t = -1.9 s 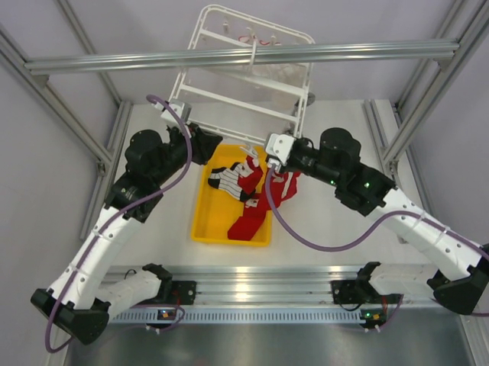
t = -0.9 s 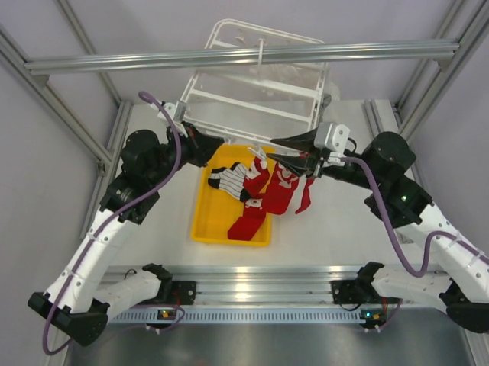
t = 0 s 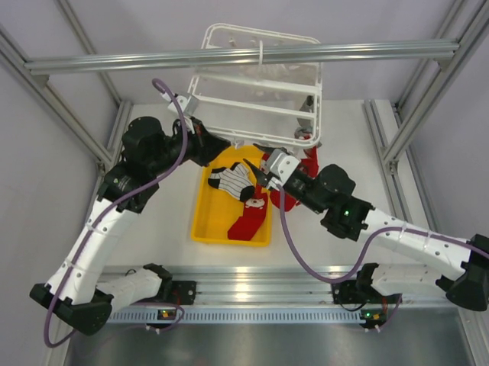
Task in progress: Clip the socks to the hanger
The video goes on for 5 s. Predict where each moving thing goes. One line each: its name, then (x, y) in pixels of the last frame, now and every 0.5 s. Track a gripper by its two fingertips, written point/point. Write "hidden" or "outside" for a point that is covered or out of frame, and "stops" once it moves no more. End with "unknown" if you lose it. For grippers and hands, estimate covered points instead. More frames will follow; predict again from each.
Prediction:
robot's left gripper: (229, 142)/(229, 142) (235, 147)/(235, 147) (239, 147)/(239, 147) (227, 147)/(237, 154) (226, 140)/(237, 145) (228, 139)/(239, 144) (233, 141)/(233, 141) (232, 141)/(232, 141) (229, 140)/(229, 140) (228, 139)/(228, 139) (226, 138)/(226, 138)
robot's right gripper: (244, 158)/(253, 145) (238, 158)/(247, 144) (243, 150)/(246, 144) (237, 147)/(240, 142) (233, 149)/(236, 144) (233, 149)/(235, 144) (235, 150)/(238, 145) (232, 162)/(241, 146) (236, 205)/(237, 195) (240, 220)/(243, 215) (246, 205)/(255, 202)

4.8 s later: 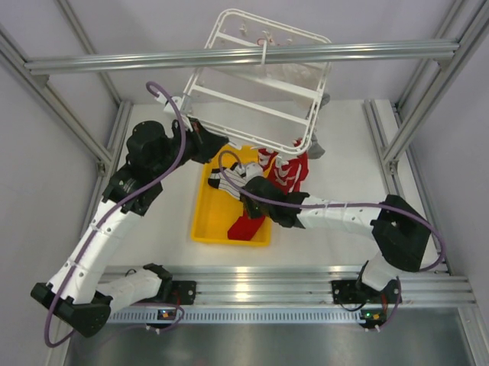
red Christmas sock: (249, 217) (254, 218) (256, 219) (248, 224) (243, 229) (246, 229) (248, 229) (251, 228) (254, 220) (257, 206) (260, 192)
yellow bin: (233, 195) (239, 196) (244, 197) stops
robot's right gripper: (245, 207)/(250, 204) (248, 210)/(260, 207) (252, 204)/(262, 203) (252, 217)/(253, 216) (242, 230)/(242, 229) (242, 222)/(242, 214) (236, 219)/(245, 206) (243, 217)/(245, 214) (243, 214)/(244, 213) (241, 204)/(242, 203) (253, 169)/(254, 169)

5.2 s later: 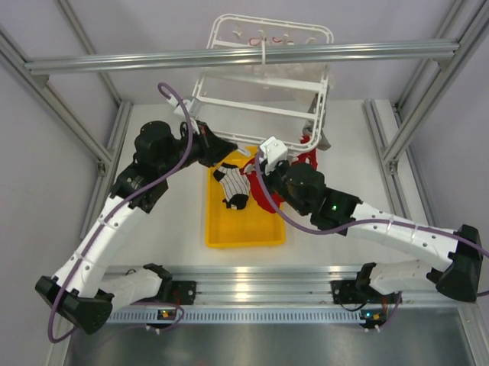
white clip hanger: (262, 85) (264, 85) (265, 86) (265, 86) (267, 85) (267, 85) (254, 84) (254, 84) (251, 85) (253, 86) (258, 79)
red Christmas sock: (261, 187) (259, 185) (256, 184) (257, 184) (257, 185) (256, 182) (255, 177) (239, 174) (245, 210) (247, 221) (247, 221)
robot's left gripper: (236, 146)/(236, 146) (240, 147)/(240, 147) (241, 149)/(241, 149) (241, 150)/(241, 150) (242, 151)/(242, 151) (241, 151)/(244, 153) (237, 156)/(243, 160) (203, 155)/(221, 163) (203, 158)/(220, 162) (211, 142)/(227, 148) (218, 138)/(228, 142)
robot's right gripper: (257, 165)/(258, 164) (255, 167)/(256, 166) (251, 164)/(252, 163) (251, 164)/(252, 163) (252, 164)/(253, 163) (253, 163)/(254, 162) (254, 158)/(255, 158) (261, 153)/(262, 152) (251, 187)/(258, 173) (239, 165)/(250, 151) (233, 157)/(247, 143)

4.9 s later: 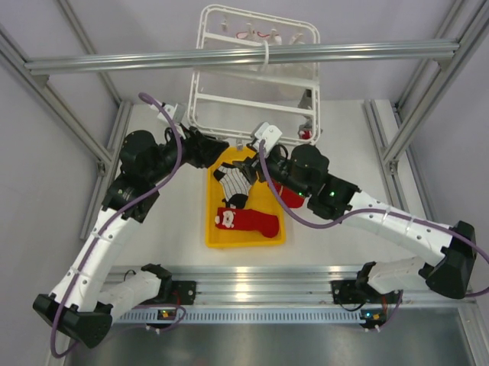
white clip hanger: (255, 79) (266, 81) (277, 80) (291, 78) (301, 81) (307, 82) stops
robot's left gripper: (217, 139)/(228, 143) (219, 138)/(228, 142) (222, 141)/(231, 145) (222, 141)/(231, 145) (222, 138)/(232, 143) (226, 136)/(235, 142) (228, 136)/(237, 141) (228, 136)/(237, 142) (235, 137)/(242, 143) (263, 147)/(271, 159) (275, 146)/(287, 154)
robot's right gripper: (234, 160)/(247, 145) (239, 146)/(246, 140) (249, 139)/(250, 138) (240, 145)/(255, 135) (264, 146)/(276, 139) (300, 152)/(316, 143) (294, 153)/(313, 143) (299, 143)/(314, 135) (295, 145)/(299, 142) (285, 146)/(289, 143) (283, 149)/(286, 145)

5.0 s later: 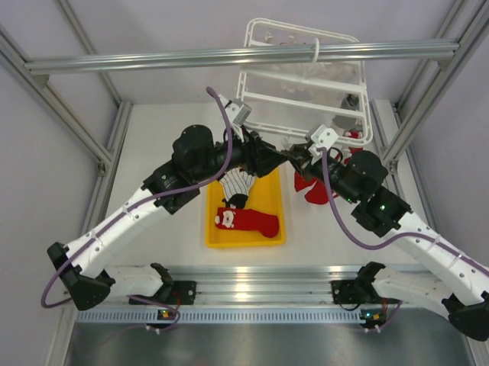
robot's left gripper: (275, 147)/(287, 155) (276, 142)/(290, 150) (281, 139)/(295, 146) (288, 140)/(289, 140) stops
robot's right gripper: (283, 149)/(286, 146) (282, 149)/(286, 145) (282, 149)/(285, 145) (284, 149)/(287, 146) (281, 165)/(296, 147) (268, 211)/(271, 193) (242, 237)/(243, 222) (225, 228)/(226, 216) (226, 224)/(226, 221) (232, 226)/(232, 225) (228, 235)/(228, 216)

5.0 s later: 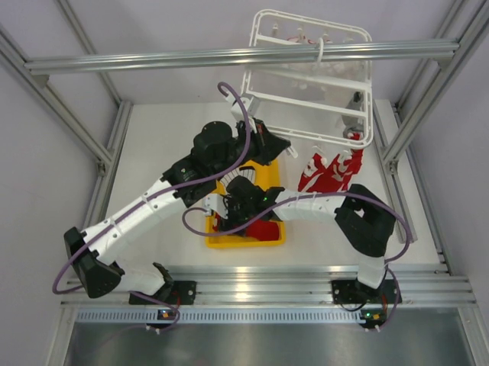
red Christmas sock: (249, 226) (251, 226) (250, 221) (263, 215) (290, 212) (300, 201) (299, 191) (298, 186) (299, 184) (300, 181) (301, 176)
robot's left gripper: (287, 141)/(287, 141) (285, 140)/(285, 140) (285, 140)/(285, 140) (286, 141)/(286, 141) (288, 144)/(288, 144) (289, 146)/(289, 146) (290, 149)/(290, 149) (290, 149)/(290, 149) (288, 149)/(288, 149) (289, 148)/(289, 148) (286, 148)/(292, 153)
robot's right gripper: (228, 235)/(228, 216) (225, 232)/(226, 217) (236, 225)/(236, 224) (257, 213)/(258, 211) (280, 198)/(280, 197) (291, 185)/(292, 184) (289, 174)/(290, 173) (288, 169)/(289, 168) (290, 167)/(291, 166) (294, 162)/(294, 161) (296, 158)/(296, 157)

